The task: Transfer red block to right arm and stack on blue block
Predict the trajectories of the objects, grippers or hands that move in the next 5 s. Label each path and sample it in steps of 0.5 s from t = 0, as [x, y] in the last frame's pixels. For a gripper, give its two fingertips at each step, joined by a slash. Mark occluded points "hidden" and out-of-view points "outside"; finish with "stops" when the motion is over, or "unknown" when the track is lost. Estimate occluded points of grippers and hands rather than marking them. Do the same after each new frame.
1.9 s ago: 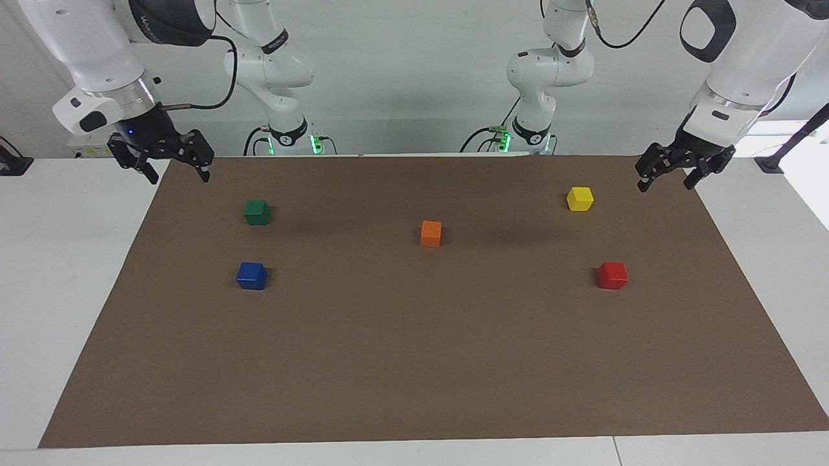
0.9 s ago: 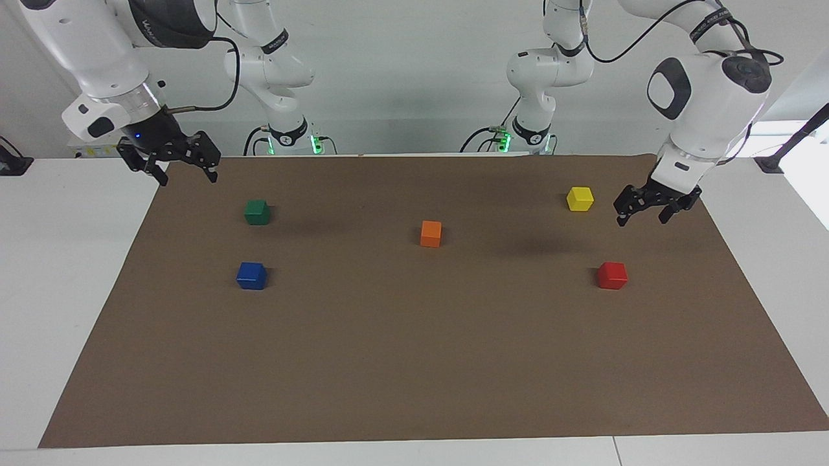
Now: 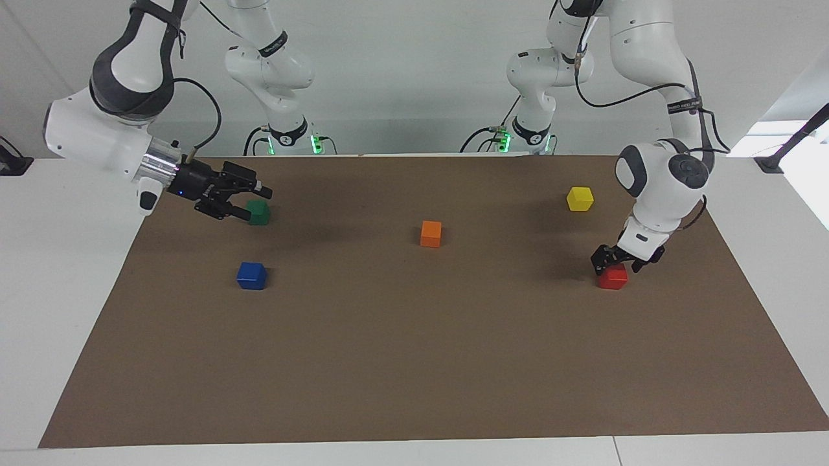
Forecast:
red block: [613, 276] [614, 276] [605, 245] [524, 175] [455, 163] [419, 157] [409, 158] [405, 158] [407, 158] [408, 163] [384, 161]
robot's left gripper: [599, 274]/[633, 271] [601, 280]/[620, 278] [595, 251]/[610, 243] [521, 189]/[526, 174] [452, 182]/[448, 162] [416, 169]/[410, 148] [404, 174]/[398, 155] [407, 173]/[401, 154] [409, 173]/[404, 153] [479, 175]/[469, 144] [596, 200]/[592, 175]
robot's right gripper: [253, 216]/[272, 196] [296, 208]/[298, 181] [343, 201]/[326, 173] [376, 179]/[346, 156] [402, 171]/[367, 155] [415, 169]/[380, 156] [427, 165]/[392, 153] [424, 162]/[402, 154] [425, 163]/[404, 154] [425, 167]/[405, 157] [403, 170]/[392, 153]

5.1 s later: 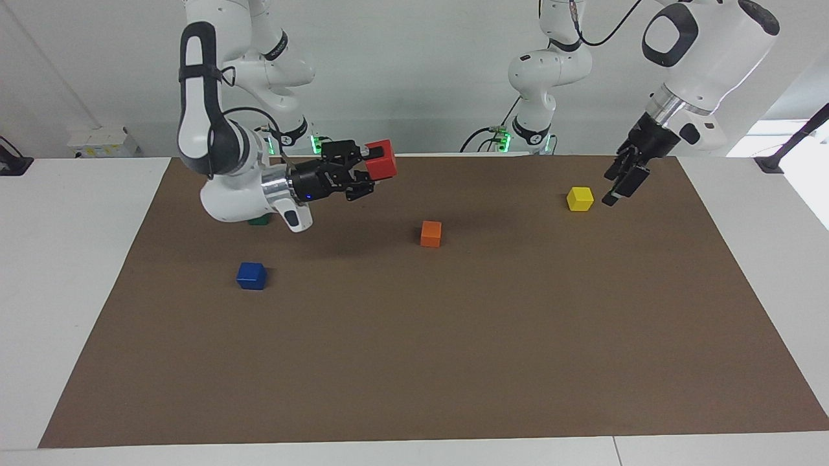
red block: [378, 160] [336, 153] [275, 173] [247, 205] [247, 239] [247, 257] [243, 263] stops
robot's left gripper: [609, 203]/[610, 179] [630, 211]/[656, 195] [629, 200]/[671, 193] [623, 202]/[664, 196] [637, 194]/[679, 188] [630, 195]/[672, 190] [625, 193]/[667, 189] [624, 192]/[666, 189] [622, 186]/[664, 183] [622, 177]/[664, 173] [623, 172]/[666, 168]
robot's right gripper: [392, 171]/[385, 152] [341, 169]/[347, 148] [273, 185]/[293, 171] [240, 212]/[265, 207] [241, 247]/[264, 246] [239, 263]/[262, 263] [233, 270]/[256, 270] [231, 274]/[254, 274] [234, 273]/[256, 273] [230, 273]/[258, 272] [219, 269]/[257, 268]

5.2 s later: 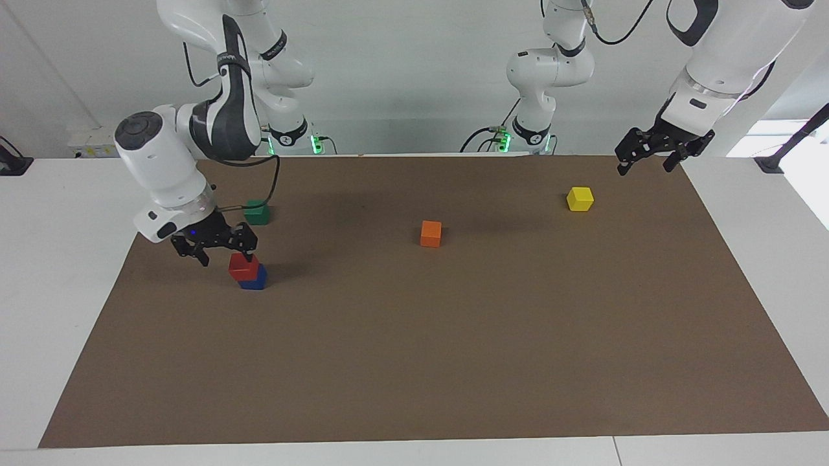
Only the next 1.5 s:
robot's right gripper: [208, 263]/[248, 259] [185, 209]/[231, 204] [179, 193]/[225, 187] [163, 177]/[211, 172]

